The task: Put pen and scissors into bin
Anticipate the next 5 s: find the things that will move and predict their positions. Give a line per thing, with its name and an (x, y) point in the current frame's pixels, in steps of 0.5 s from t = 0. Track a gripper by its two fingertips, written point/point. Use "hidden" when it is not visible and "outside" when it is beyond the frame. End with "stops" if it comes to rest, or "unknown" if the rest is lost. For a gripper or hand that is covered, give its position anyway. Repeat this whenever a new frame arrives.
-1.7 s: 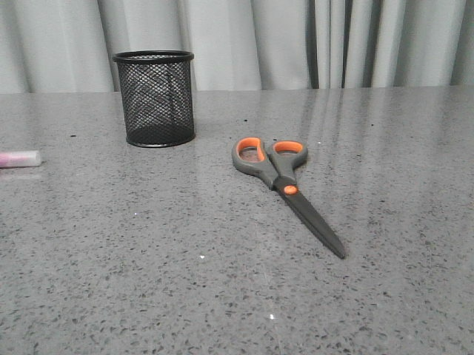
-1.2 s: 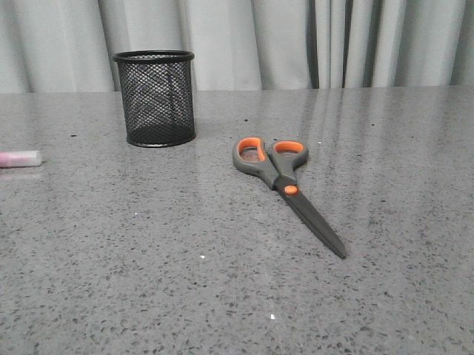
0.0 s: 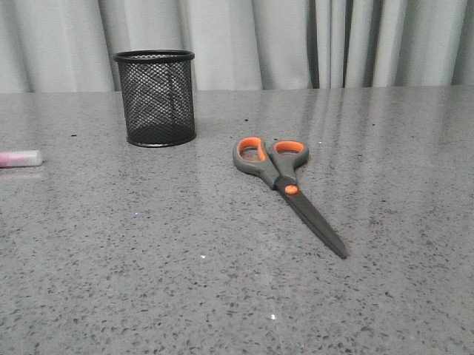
pink pen with clear cap: (18, 159) (18, 159) (18, 159) (18, 159) (18, 159) (18, 159) (18, 159) (18, 159) (18, 151) (20, 117) (22, 83)
left gripper: outside outside outside outside outside outside outside outside (11, 122)/(8, 107) (32, 95)/(29, 82) (54, 67)/(51, 58)

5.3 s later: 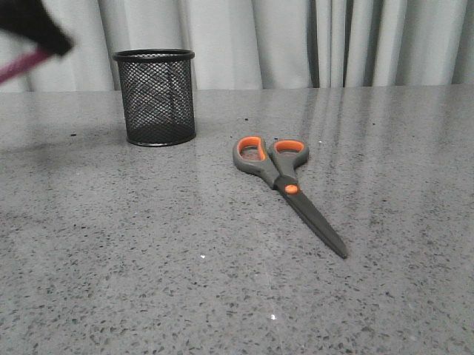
pink pen with clear cap: (24, 64) hidden (147, 13) (165, 64) (166, 78) (163, 83) stops
right gripper: outside outside outside outside outside (242, 116)/(281, 111) (258, 140)/(296, 133) (270, 147)/(315, 135) (256, 164)/(314, 151) (268, 183)/(308, 173) outside

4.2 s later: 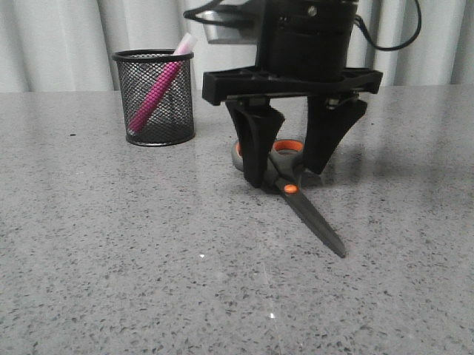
grey and orange scissors: (285, 182) (298, 177) hidden hidden (139, 14) (147, 44) (149, 55) (148, 61) stops
right gripper: (254, 184)/(314, 172) (278, 181)/(304, 175) outside outside outside (142, 44)/(150, 38) outside outside outside outside outside

